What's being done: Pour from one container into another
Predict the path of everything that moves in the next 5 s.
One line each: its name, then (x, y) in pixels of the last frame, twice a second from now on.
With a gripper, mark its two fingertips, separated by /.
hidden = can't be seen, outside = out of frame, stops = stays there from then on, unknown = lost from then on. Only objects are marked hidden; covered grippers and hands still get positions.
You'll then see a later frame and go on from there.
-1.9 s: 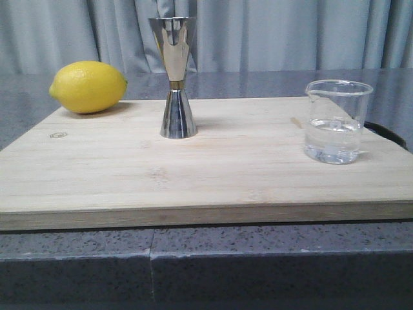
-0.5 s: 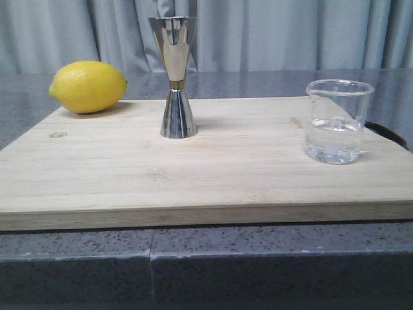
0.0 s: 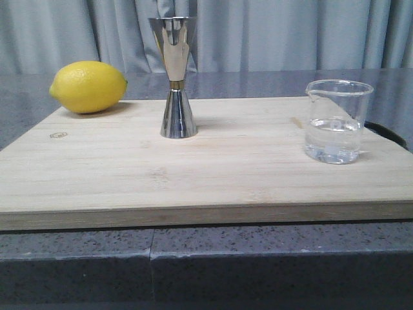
robot's left gripper: outside outside outside outside outside outside outside (77, 67)/(82, 65) (131, 85)/(139, 88) (191, 85)/(201, 90) (206, 86)/(212, 89)

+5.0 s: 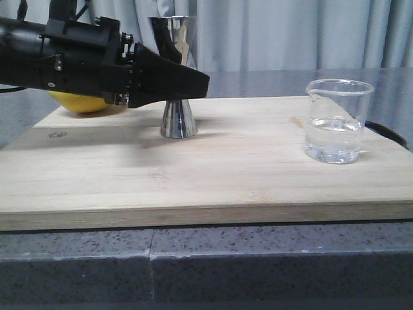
steel double-cone jigger: (176, 77) (177, 63) (177, 34) (176, 19) stops
small clear glass beaker: (337, 121) (337, 121) (337, 121) (337, 121) (337, 121) (337, 121) (337, 121) (337, 121) (326, 78) (306, 30) hidden
robot's left gripper: (206, 86)/(212, 89) (210, 74)/(213, 76) (208, 13)/(211, 13) stops
robot's right gripper: outside outside outside outside outside (326, 69)/(377, 49) (320, 99)/(373, 77) (284, 130)/(334, 107) (290, 127)/(322, 113) (260, 12)/(294, 6) outside

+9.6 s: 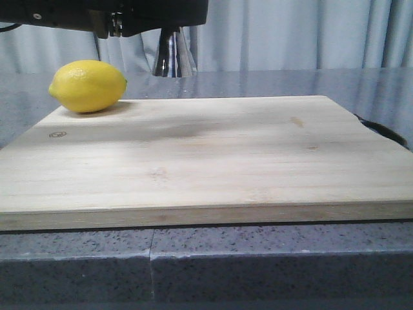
small clear glass beaker: hidden hidden hidden hidden hidden (384, 28) (347, 65) (334, 96) (335, 101) stops
robot's right gripper: outside outside outside outside outside (351, 31)/(382, 23) (306, 77)/(329, 67) (297, 106)/(319, 94) (298, 112)/(319, 99) (291, 110)/(329, 97) (336, 61)/(387, 49)

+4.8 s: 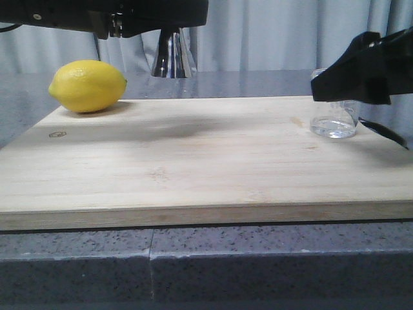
steel double-cone jigger: (173, 19) (173, 19) (173, 19) (173, 23) (172, 40) (171, 57) (171, 68) (171, 70) (170, 75) (166, 79) (160, 81)
robot's left gripper: (208, 13)/(211, 13) (208, 13)/(211, 13) (208, 14)/(211, 13) (208, 14)/(211, 13) (205, 41)/(208, 42) (204, 75)/(208, 78) (204, 74)/(207, 77) (204, 75)/(207, 79) (203, 81)/(206, 85) (202, 84)/(205, 89) (200, 87)/(204, 94)
robot's right gripper: (316, 90)/(361, 79) (389, 2)/outside outside stops

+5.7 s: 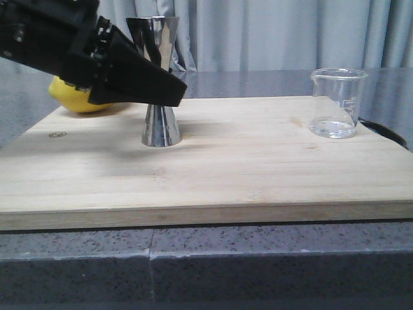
robot's left gripper: (173, 77)/(182, 89) (56, 29)/(65, 42) outside stops

